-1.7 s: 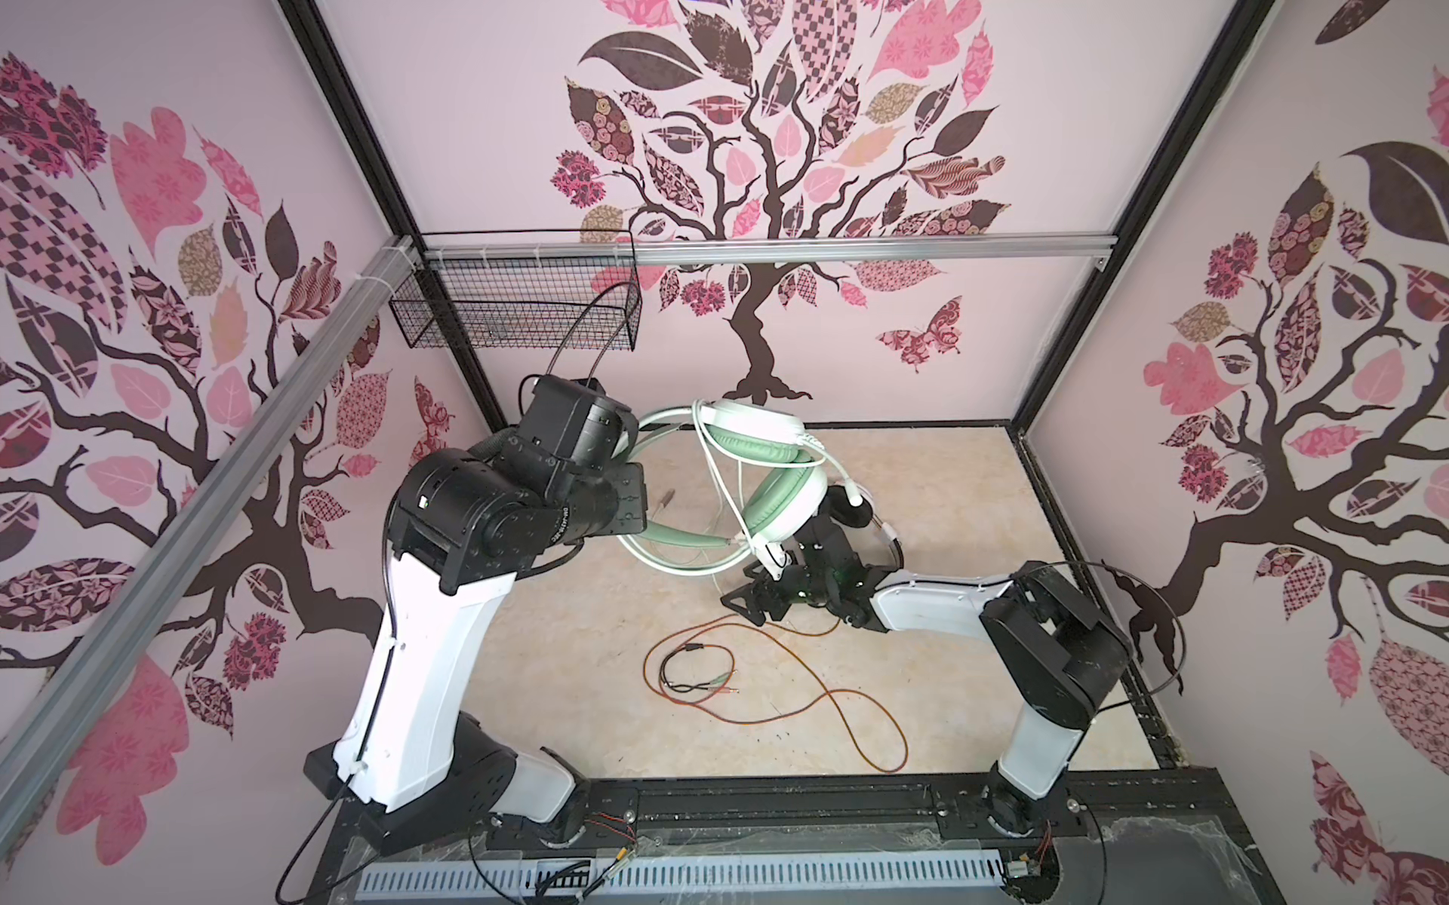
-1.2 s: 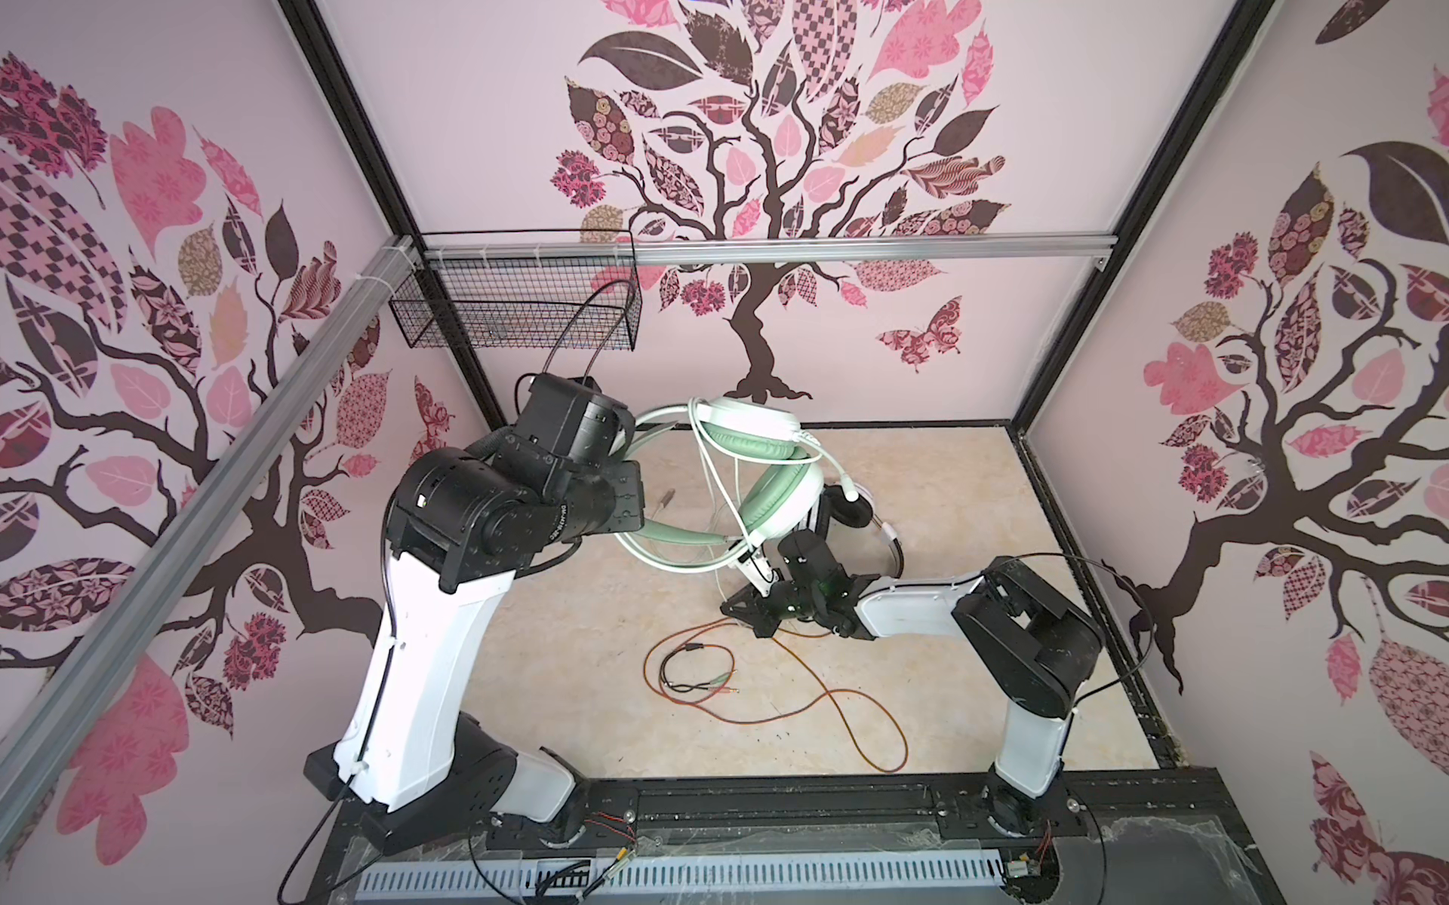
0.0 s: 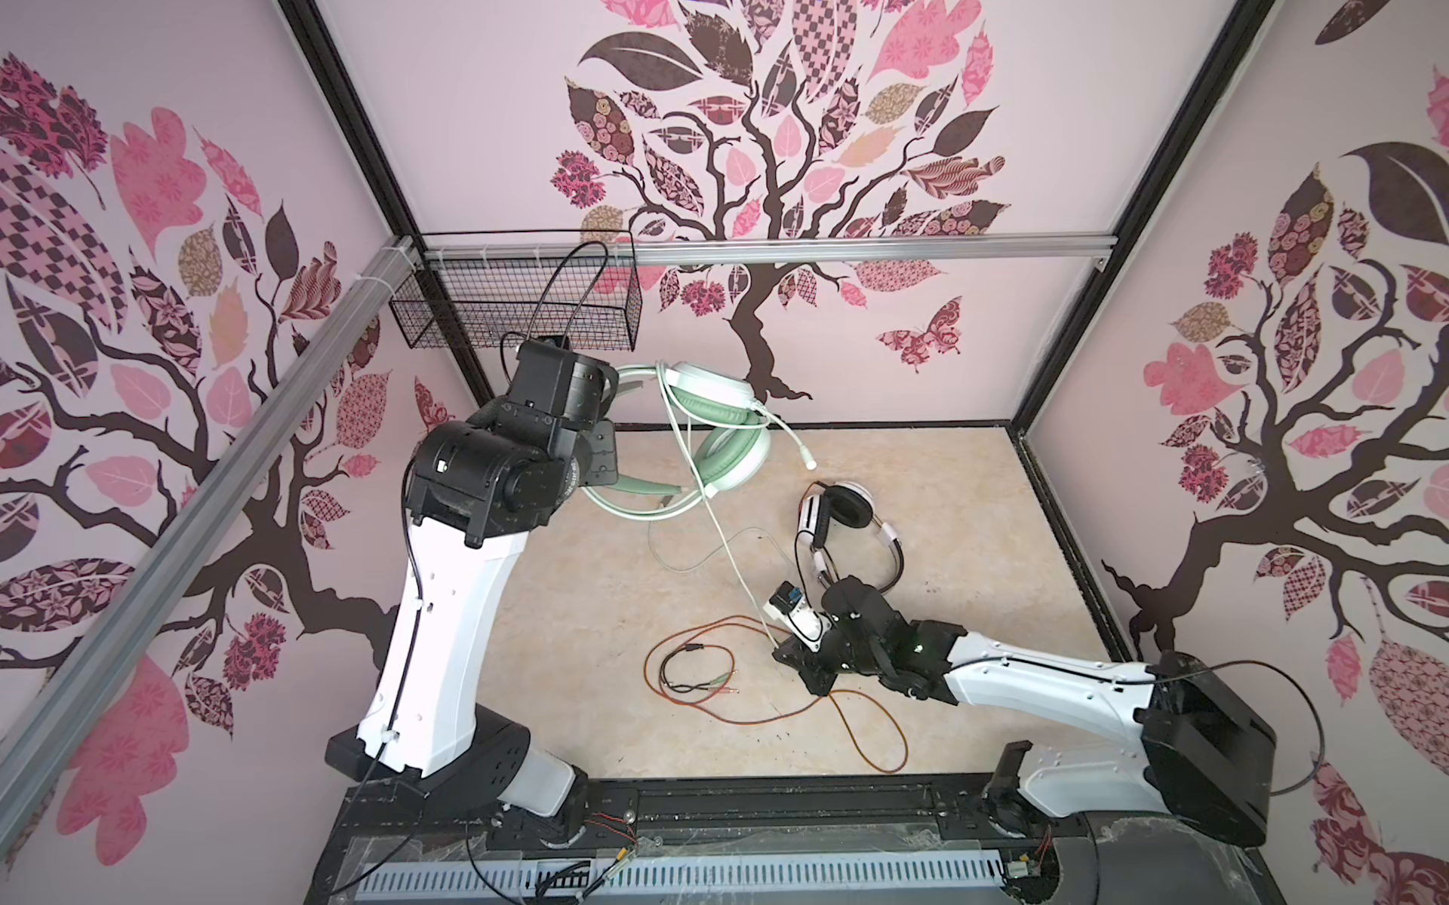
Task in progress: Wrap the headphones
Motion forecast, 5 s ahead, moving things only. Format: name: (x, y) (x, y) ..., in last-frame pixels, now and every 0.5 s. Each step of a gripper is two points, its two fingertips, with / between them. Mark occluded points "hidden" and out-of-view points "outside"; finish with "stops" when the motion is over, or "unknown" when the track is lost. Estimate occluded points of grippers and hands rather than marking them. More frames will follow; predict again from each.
mint green headphones with cable: (681, 437) (678, 445) (675, 453) (666, 482) (671, 486) (676, 509) (679, 536) (679, 561) (675, 552) (678, 535) (679, 525)
robot's left gripper: (575, 443)/(577, 442) (585, 441)/(587, 440) (570, 453)/(572, 453) (565, 484)/(567, 484) (566, 484)/(568, 484) (577, 507)/(579, 507) (593, 530)/(595, 530) (597, 552)/(599, 553) (581, 542)/(583, 543) (576, 518)/(578, 519) (566, 504)/(568, 504)
robot's right gripper: (775, 657)/(776, 655) (777, 675)/(778, 673) (793, 654)/(794, 651) (806, 605)/(808, 602) (829, 579)/(831, 575) (801, 545)/(802, 542) (749, 535)/(750, 531) (764, 495)/(764, 492) (768, 509)/(769, 505) (774, 522)/(775, 517) (787, 525)/(788, 521)

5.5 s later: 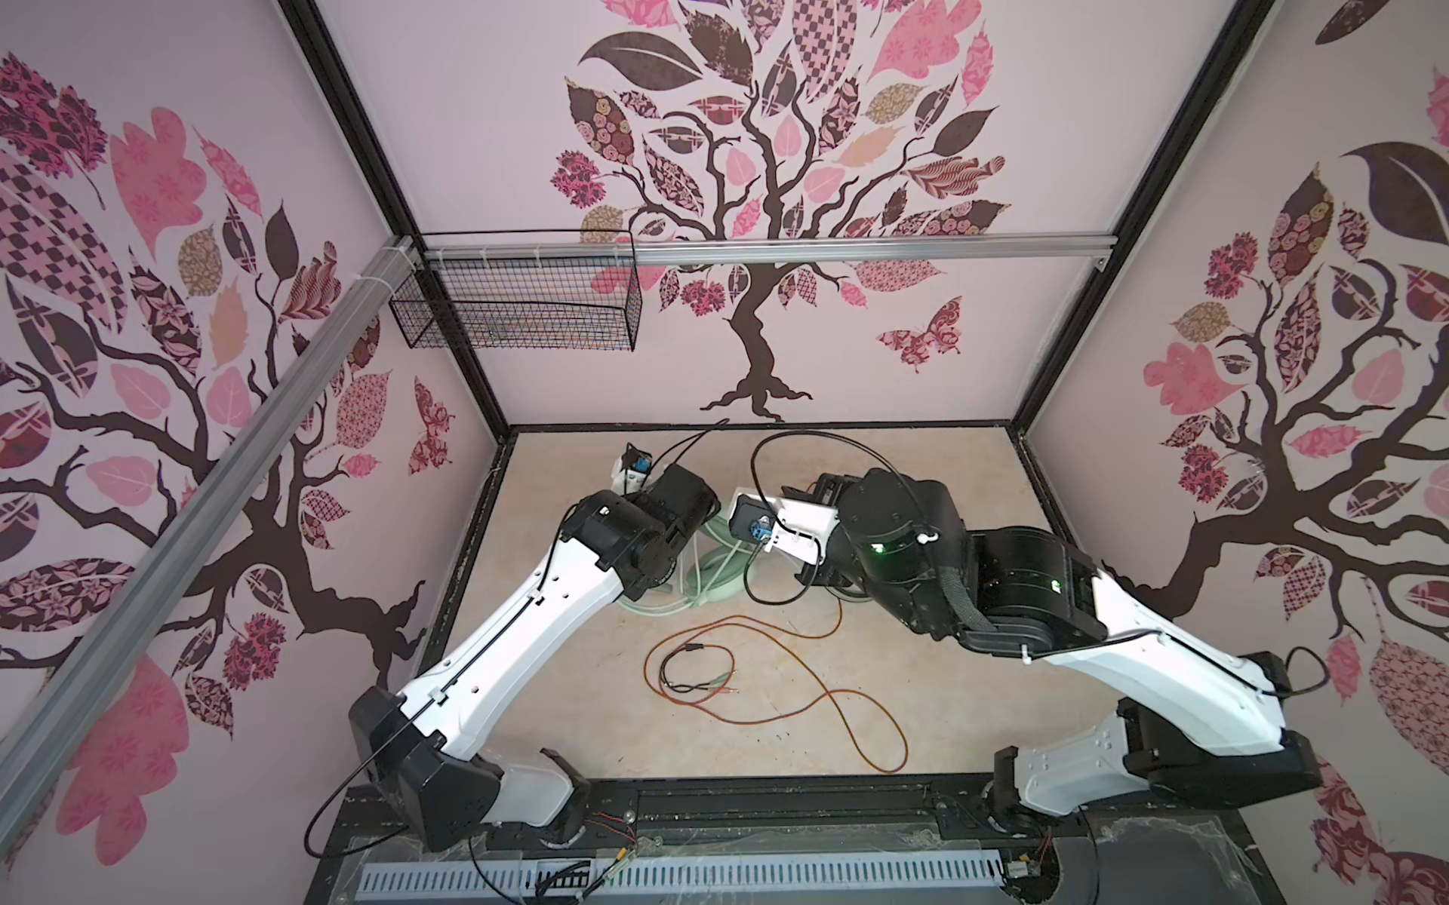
mint green headphones with cable: (693, 557) (738, 611) (754, 624) (752, 629) (745, 613) (747, 538) (754, 482) (754, 482) (751, 482) (746, 474) (740, 461)
robot's left gripper: (591, 531)/(593, 531) (649, 587)/(651, 588) (669, 605)/(671, 606) (668, 610)/(669, 611) (657, 597)/(659, 597) (642, 529)/(644, 529) (639, 477)/(642, 477) (638, 475)/(641, 475) (634, 474)/(636, 474) (631, 473)/(634, 473) (621, 469)/(623, 469)
robot's right gripper: (786, 492)/(787, 488) (774, 472)/(776, 468) (756, 472)/(757, 469) (750, 478)/(751, 475) (747, 496)/(749, 493) (742, 556)/(763, 523) (764, 576)/(787, 536) (755, 582)/(777, 553) (734, 570)/(750, 552) (724, 564)/(733, 552) (727, 586)/(728, 584)

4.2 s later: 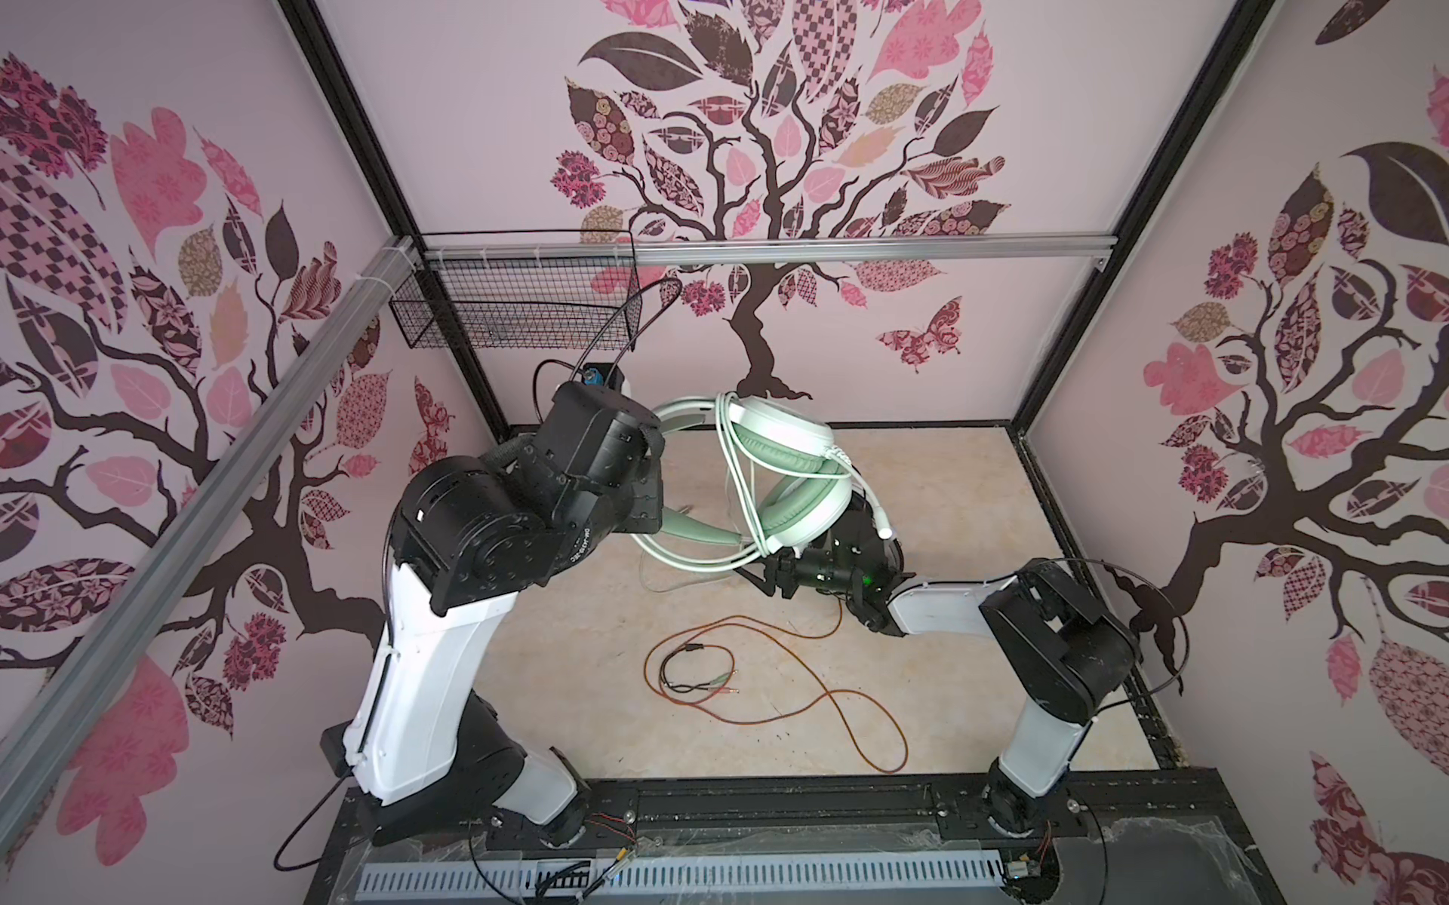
mint green headphones with cable: (749, 482) (744, 469) (738, 456) (732, 434) (726, 420) (717, 440) (704, 475) (699, 491) (692, 512) (686, 538) (692, 568)
robot's left gripper: (632, 474)/(635, 474) (629, 472)/(631, 472) (613, 461)/(616, 461) (629, 428)/(631, 428) (615, 412)/(617, 412) (613, 419)/(615, 419) (599, 458)/(601, 459) (598, 469)/(599, 469) (593, 490)/(595, 490) (586, 503)/(588, 503) (615, 550)/(617, 551)
robot's right gripper: (732, 564)/(745, 550) (721, 562)/(723, 559) (732, 598)/(733, 596) (763, 620)/(765, 618) (772, 636)/(773, 633) (772, 635)/(773, 632) (795, 579)/(796, 576) (787, 575)/(788, 571) (779, 535)/(780, 532) (771, 516)/(772, 513) (745, 526)/(746, 522)

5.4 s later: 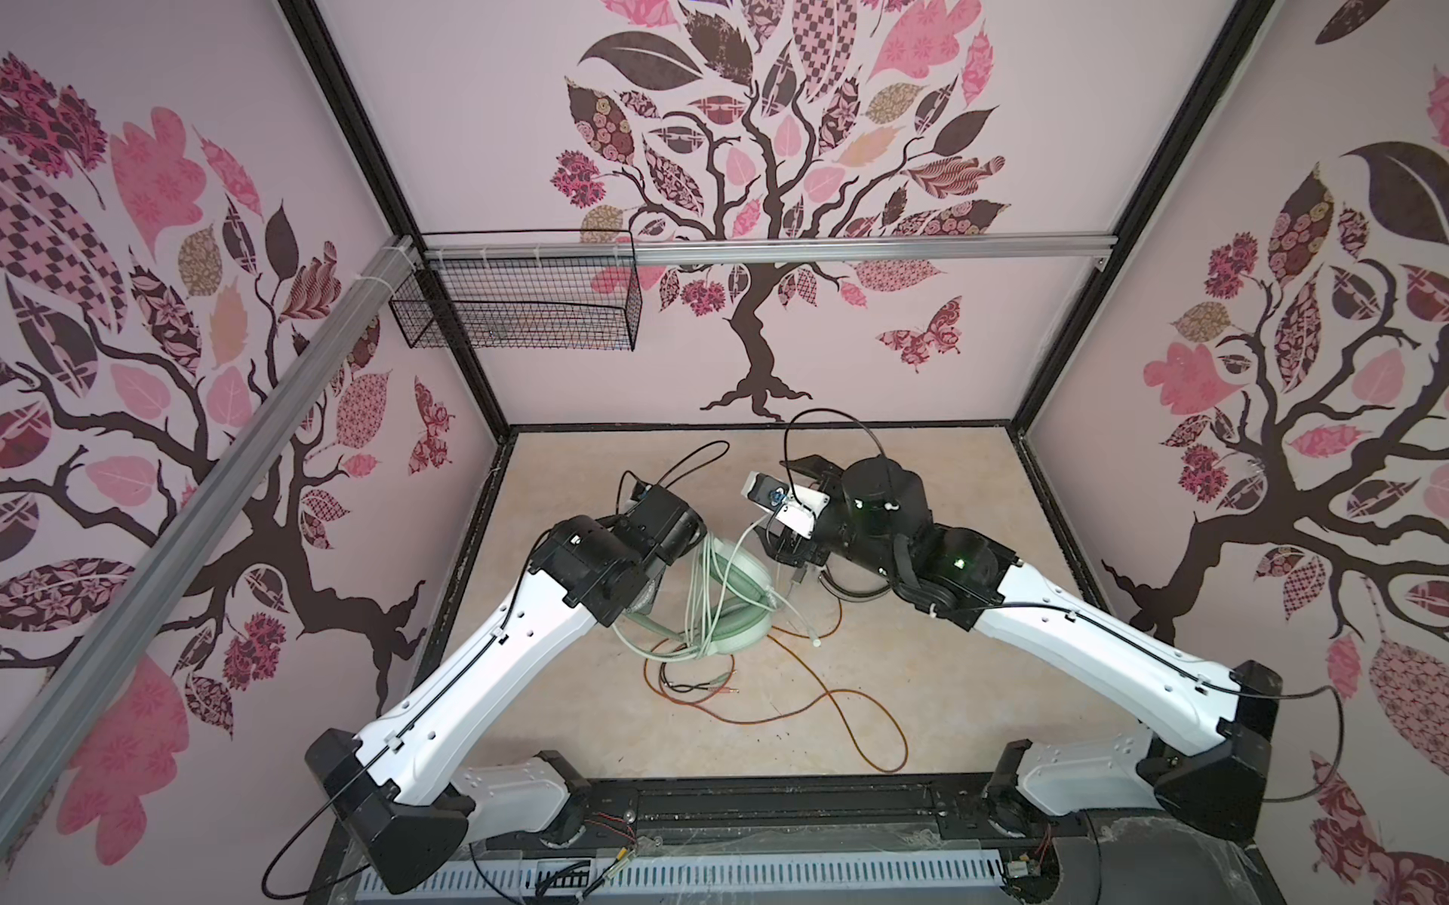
mint green headphones with cable: (702, 595) (711, 613) (706, 618) (701, 607) (696, 605) (697, 602) (701, 595) (706, 584) (720, 595) (722, 581) (724, 566)
robot's left gripper: (611, 571)/(613, 571) (623, 589)/(625, 589) (617, 594)/(619, 595) (605, 585)/(607, 586) (602, 585)/(604, 586) (609, 597)/(611, 598) (607, 590)/(608, 590) (606, 577)/(608, 577) (626, 581)/(628, 581) (626, 566)/(628, 566) (629, 540)/(631, 541)
robot's right gripper: (752, 527)/(779, 467) (718, 515)/(748, 458) (729, 513)/(762, 467) (769, 591)/(803, 555) (780, 617)/(806, 591) (779, 625)/(803, 599) (771, 666)/(789, 624) (769, 661)/(787, 622) (759, 669)/(775, 628) (730, 669)/(742, 627) (703, 637)/(716, 597)

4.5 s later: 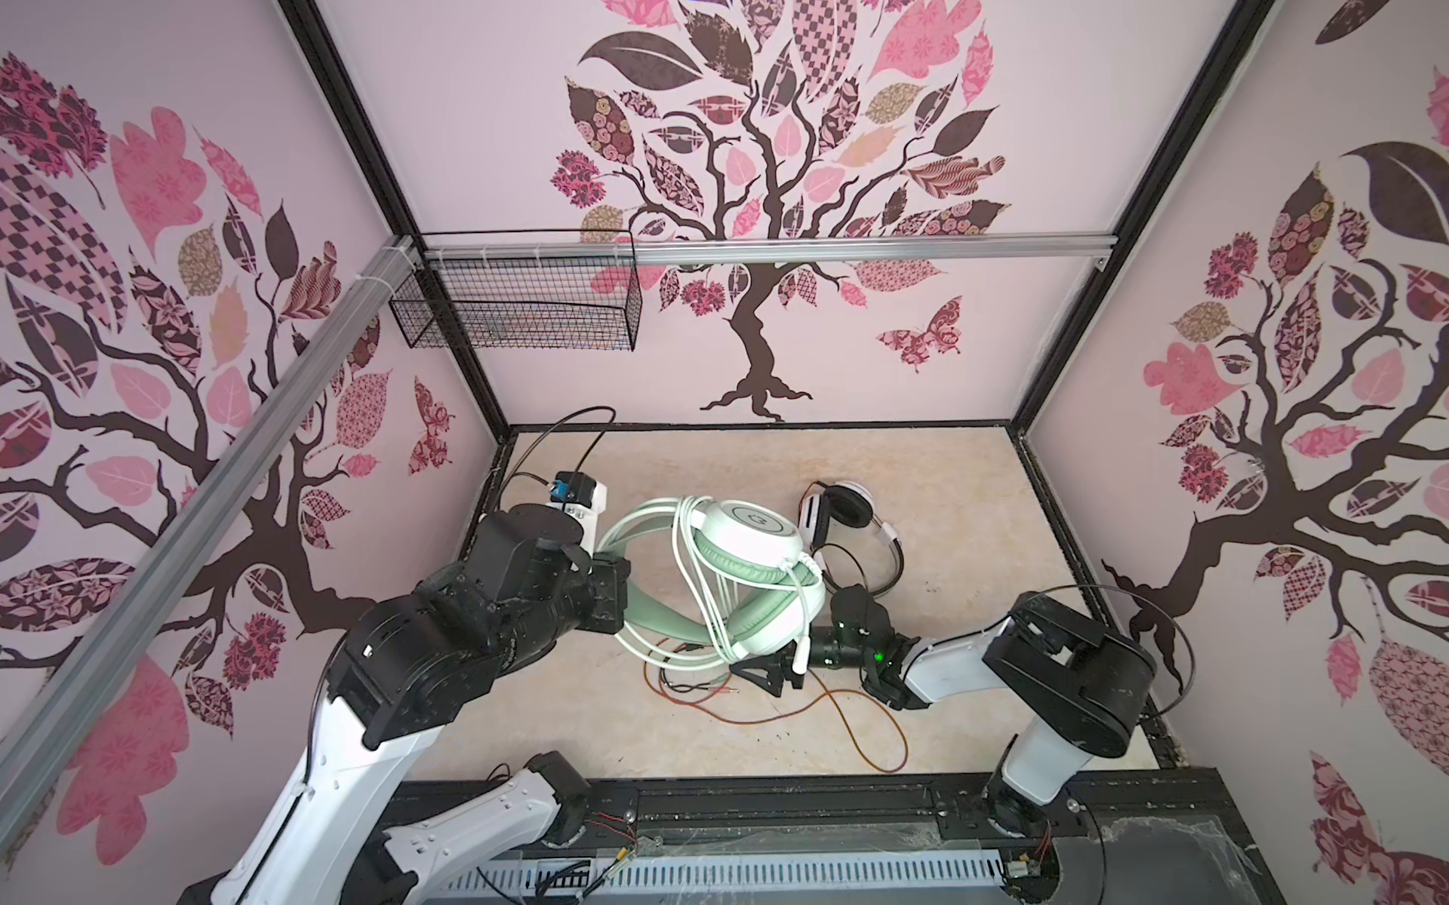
mint green headphones with cable: (722, 581) (724, 566) (727, 551) (729, 536) (728, 536) (726, 536) (719, 534) (707, 528) stops
robot's left gripper: (626, 566)/(628, 566) (630, 540)/(631, 541) (631, 525)/(633, 525) (631, 519)/(633, 520) (629, 518)/(631, 519) (626, 519)/(628, 519) (619, 526)/(621, 526) (600, 514)/(602, 514) stops
robot's right gripper: (730, 669)/(742, 627) (703, 637)/(716, 597) (702, 621)/(724, 589) (661, 609)/(703, 593) (688, 569)/(736, 577) (713, 578)/(727, 581) (724, 606)/(729, 606) (717, 670)/(721, 666) (757, 708)/(760, 702) (780, 704)/(783, 699) (782, 690)/(785, 684)

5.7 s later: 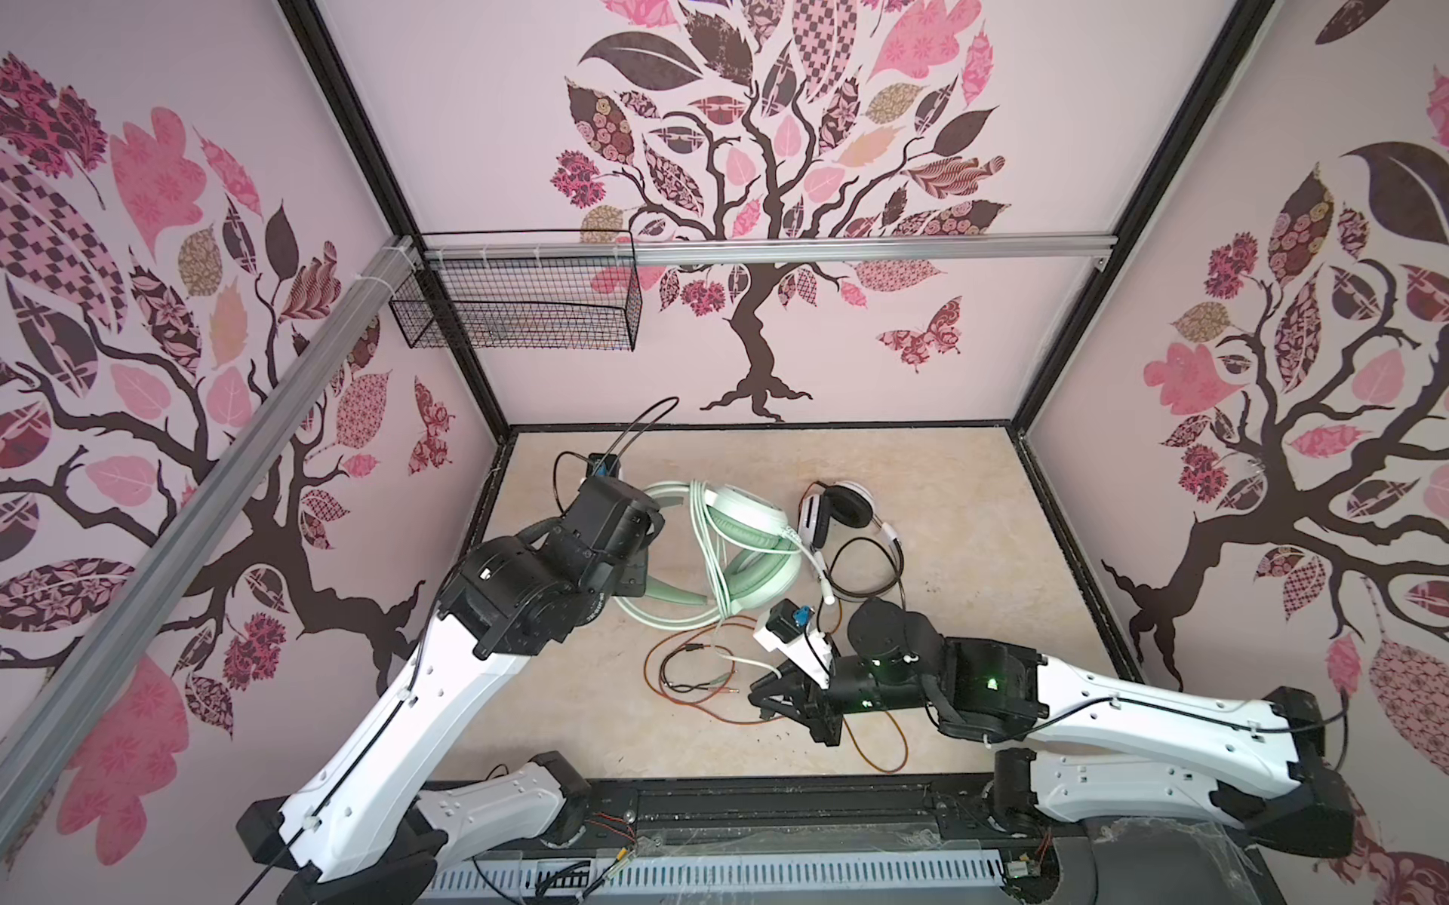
mint green headphones with cable: (709, 554) (701, 557) (694, 561) (695, 575) (705, 601) (709, 614) (714, 630) (725, 657) (738, 686) stops
robot's left gripper: (615, 543)/(617, 544) (623, 562)/(625, 562) (604, 559)/(606, 559) (606, 573)/(608, 573) (623, 587)/(625, 587) (628, 604)/(630, 604) (632, 617)/(634, 617) (661, 659)/(663, 660) stops
robot's right gripper: (750, 701)/(752, 694) (735, 695)/(737, 689) (763, 662)/(766, 655) (759, 601)/(762, 594) (736, 596)/(736, 588) (720, 581)/(719, 574) (731, 555)/(729, 548) (734, 572)/(732, 565) (736, 579)/(735, 572) (737, 582)/(735, 570) (746, 589)/(746, 550)

